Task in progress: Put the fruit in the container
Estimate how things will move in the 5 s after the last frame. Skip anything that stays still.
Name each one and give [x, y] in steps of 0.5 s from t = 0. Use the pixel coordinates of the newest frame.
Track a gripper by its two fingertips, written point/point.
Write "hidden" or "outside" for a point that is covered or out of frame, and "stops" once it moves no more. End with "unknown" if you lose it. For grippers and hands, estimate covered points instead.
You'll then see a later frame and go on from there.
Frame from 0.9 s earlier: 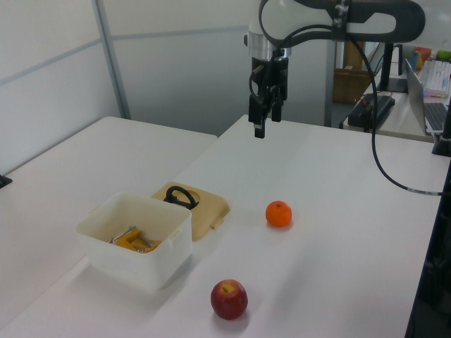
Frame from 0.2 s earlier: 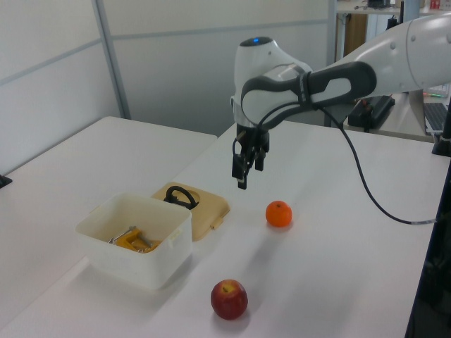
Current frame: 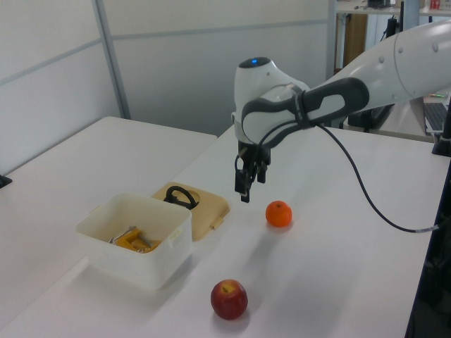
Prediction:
orange: [278, 214] [278, 214] [279, 214] [276, 211] [243, 171] [194, 184] [167, 226] [166, 237] stops
gripper: [261, 183]/[247, 201] [277, 185]/[263, 204] [284, 199]/[271, 219] [284, 207]/[274, 224] [255, 163]/[238, 174] [200, 181]/[176, 189] [179, 202]/[147, 211] [208, 203]/[181, 222] [233, 245]/[211, 272] [243, 270]/[224, 300] [243, 290]/[225, 322]

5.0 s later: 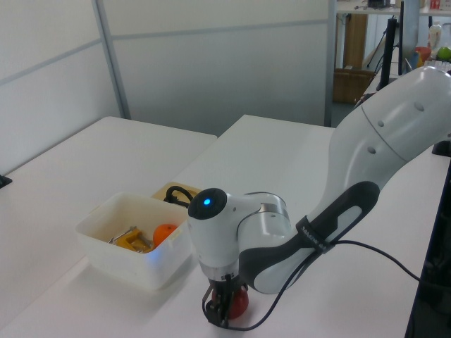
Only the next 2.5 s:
red apple: [230, 300] [210, 273] [173, 194] [156, 240] [147, 258] [147, 258]
gripper: [243, 290]/[225, 322] [228, 276]/[209, 301] [187, 197]/[159, 210] [179, 206]/[147, 218] [212, 195]/[184, 214] [250, 173]/[231, 195]

